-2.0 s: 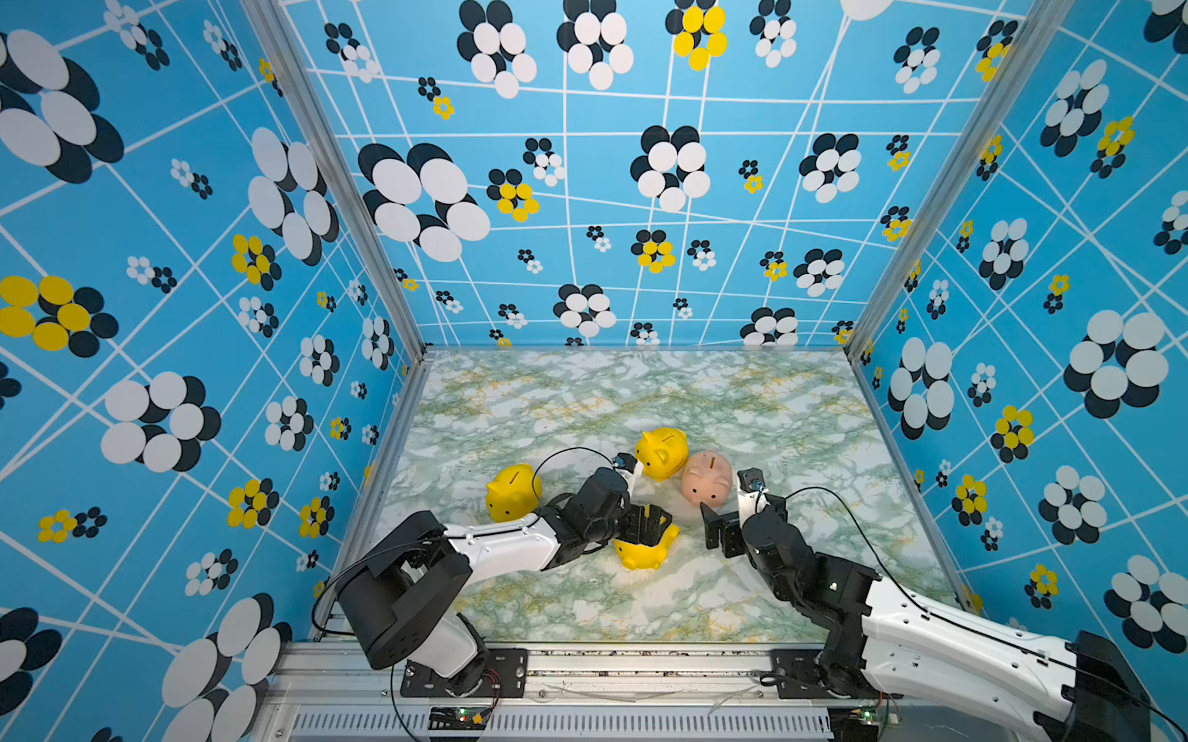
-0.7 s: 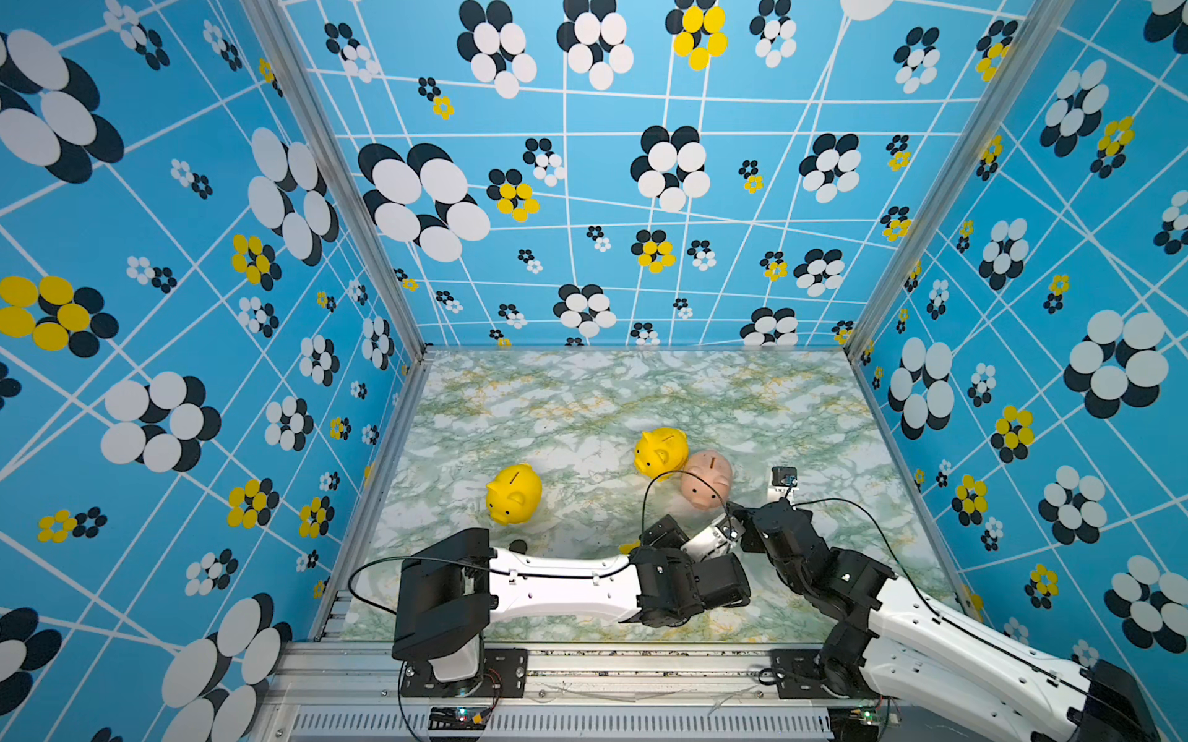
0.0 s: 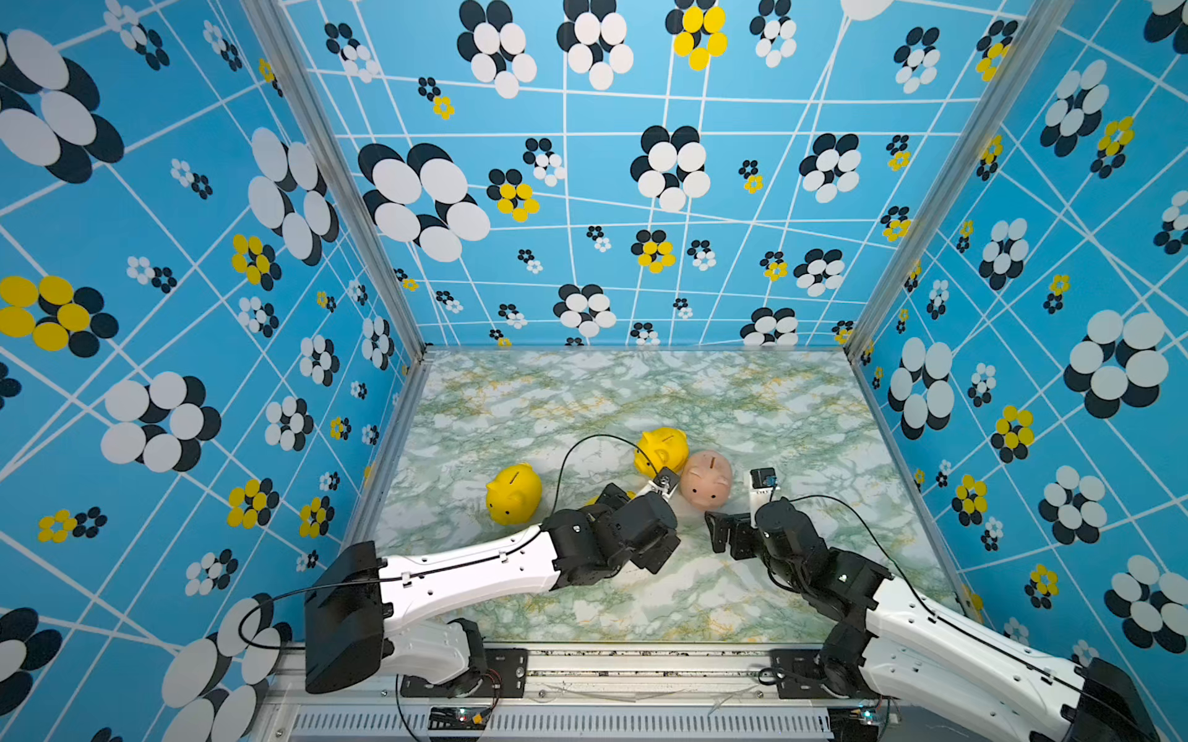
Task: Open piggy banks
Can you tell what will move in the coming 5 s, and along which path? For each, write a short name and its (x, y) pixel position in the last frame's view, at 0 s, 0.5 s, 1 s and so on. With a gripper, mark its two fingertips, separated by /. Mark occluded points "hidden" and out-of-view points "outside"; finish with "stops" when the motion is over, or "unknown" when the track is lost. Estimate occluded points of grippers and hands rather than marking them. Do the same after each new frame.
yellow piggy bank: (609, 519) (597, 503) (587, 482) (588, 482) (575, 484) (580, 486) (584, 485) (585, 482) (596, 507) (615, 559) (618, 571)
robot's left gripper: (626, 496)/(668, 533) (584, 468)/(629, 485) (581, 467)/(622, 474) (584, 450)/(626, 457) (578, 442)/(619, 444) (595, 457)/(636, 464) (574, 436)/(615, 439) (572, 441)/(609, 438) (626, 466)/(665, 471) (611, 470)/(653, 480) (594, 524)/(635, 529)
robot's right gripper: (707, 515)/(752, 510) (674, 536)/(708, 523) (665, 535)/(696, 521) (665, 533)/(696, 520) (666, 532)/(697, 518) (666, 532)/(697, 518) (643, 535)/(672, 521) (642, 533)/(672, 520) (667, 520)/(703, 510) (692, 527)/(729, 519) (645, 616)/(671, 585)

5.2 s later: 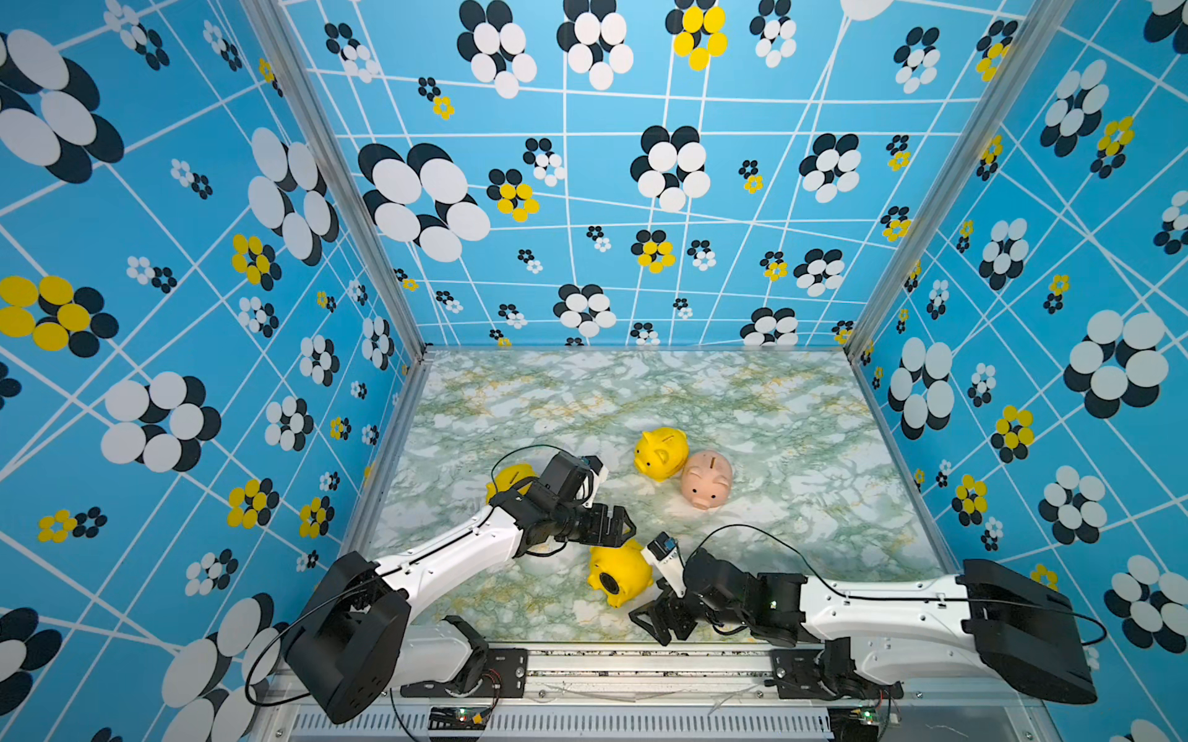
yellow piggy bank: (620, 569) (611, 558) (611, 558) (614, 562) (611, 555) (607, 539) (617, 528) (623, 521) (628, 515) stops
round black plug: (609, 582) (609, 577) (618, 575) (627, 575) (631, 561) hidden hidden hidden hidden hidden hidden
robot's left gripper: (595, 527)/(634, 531) (573, 521)/(614, 520) (592, 501)/(631, 508) (599, 515)/(635, 526) (593, 527)/(628, 540) (590, 514)/(627, 524) (598, 503)/(640, 510) (607, 496)/(647, 500) stops
robot's right gripper: (631, 616)/(658, 586) (638, 577)/(672, 559) (649, 571)/(683, 554) (639, 585)/(670, 567) (626, 565)/(660, 549) (621, 549)/(653, 537) (639, 543)/(664, 533) (655, 537)/(668, 529) (650, 522)/(657, 517) stops

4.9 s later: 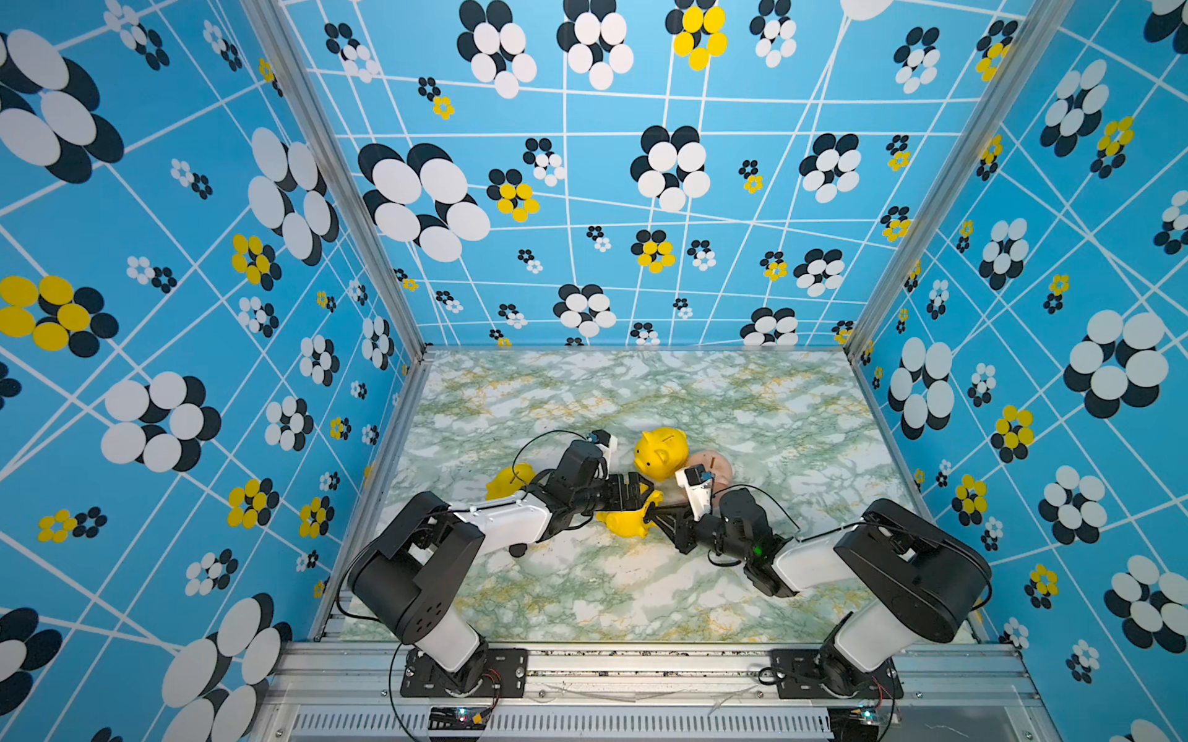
yellow piggy bank: (629, 510) (631, 506) (630, 506) (629, 506) (627, 505) (626, 505) (627, 506) (627, 506) (637, 516) (645, 521) (638, 538)
robot's left gripper: (616, 496)/(652, 494) (616, 494)/(653, 491) (616, 492)/(653, 493) (618, 491)/(653, 495) (616, 489)/(651, 493) (617, 489)/(651, 494) (618, 490)/(652, 497) (617, 490)/(651, 496) (624, 498)/(659, 504) (626, 499)/(667, 507) (652, 521)/(693, 542)
robot's right gripper: (649, 514)/(654, 511) (646, 511)/(652, 507) (644, 512)/(651, 507) (643, 514)/(646, 513) (642, 512)/(643, 512) (641, 512)/(642, 511) (643, 515)/(644, 514) (643, 517)/(648, 506) (644, 530)/(679, 496) (704, 484)/(754, 465) (727, 467)/(776, 465)

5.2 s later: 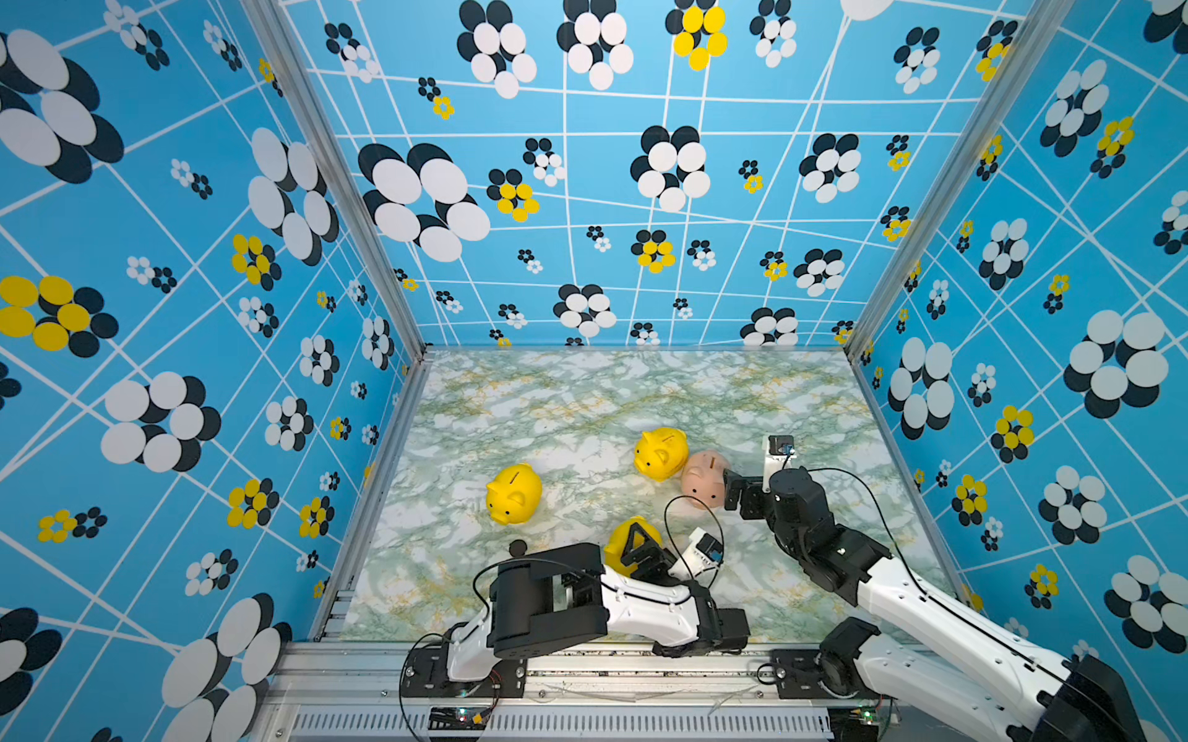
yellow piggy bank: (635, 545) (613, 550) (609, 557) (607, 558) (610, 553) (596, 522) (577, 492) (573, 485) stops
round black plug: hidden hidden hidden hidden hidden (614, 560) (614, 560) (614, 560) (611, 559) (593, 549) (572, 536)
robot's left gripper: (635, 526)/(663, 550) (633, 515)/(664, 551) (602, 513)/(644, 546) (587, 538)/(631, 566) (585, 541)/(624, 565) (575, 505)/(615, 522) (556, 485)/(596, 498) (547, 478)/(593, 488) (536, 464)/(586, 466) (516, 473)/(566, 471) (532, 479)/(579, 478)
robot's right gripper: (725, 472)/(774, 471) (710, 483)/(755, 477) (695, 488)/(737, 478) (690, 490)/(730, 480) (690, 490)/(730, 479) (688, 488)/(728, 477) (662, 521)/(693, 497) (630, 567)/(646, 545) (617, 577)/(629, 560) (589, 552)/(595, 544) (599, 546)/(614, 531)

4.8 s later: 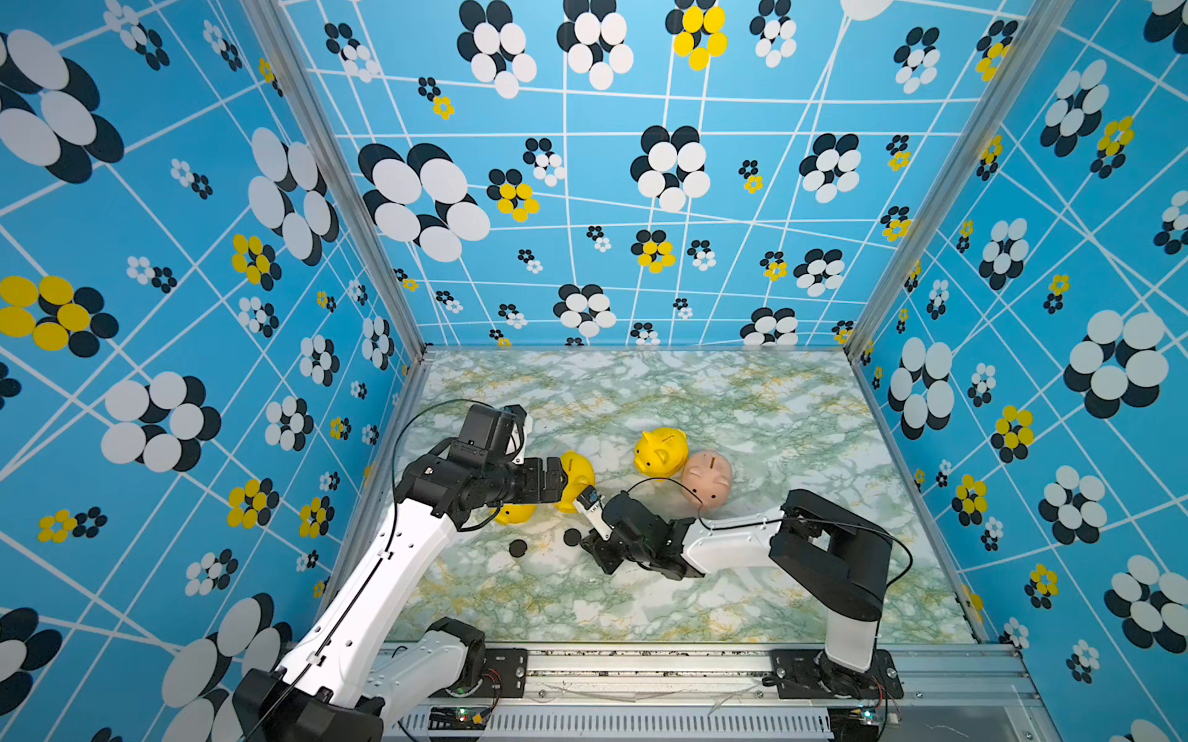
yellow piggy bank: (661, 453) (661, 453) (661, 453) (661, 453) (662, 454) (665, 475) (659, 547) (650, 560) (629, 551) stops
robot's left gripper: (518, 482)/(566, 480) (582, 456)/(626, 465) (626, 439)/(664, 459) (647, 422)/(679, 448) (646, 437)/(674, 462) (646, 449)/(672, 472) (634, 530)/(666, 548) (615, 562)/(655, 568) (592, 550)/(632, 557) (590, 519)/(631, 533) (624, 504)/(662, 522)
robot's right gripper: (581, 544)/(590, 534) (638, 529)/(659, 515) (680, 504)/(706, 497) (685, 505)/(721, 495) (707, 498)/(752, 490) (715, 497)/(761, 489) (713, 499)/(757, 488) (700, 530)/(737, 517) (692, 544)/(727, 532) (675, 564)/(708, 552) (647, 582)/(681, 567)

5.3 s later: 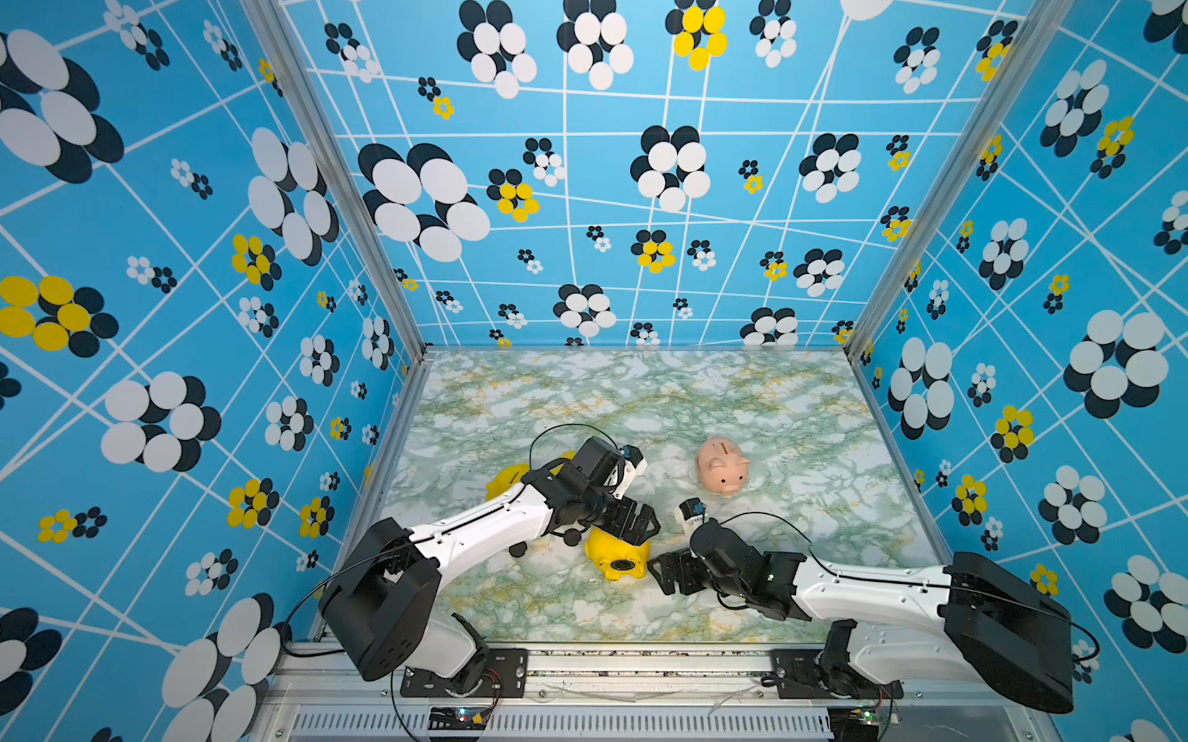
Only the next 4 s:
yellow piggy bank: (618, 549) (620, 553) (626, 551) (635, 547) (642, 543) stops
round black plug: (622, 564) (634, 564) (646, 560) (657, 556) hidden hidden (665, 547) stops
robot's right gripper: (649, 565)/(686, 554) (654, 563)/(693, 549) (657, 578)/(693, 558) (652, 567)/(688, 551) (670, 551)/(696, 541) (680, 561)/(694, 546) (672, 557)/(682, 540) (663, 555)/(673, 539) (661, 544)/(670, 531)

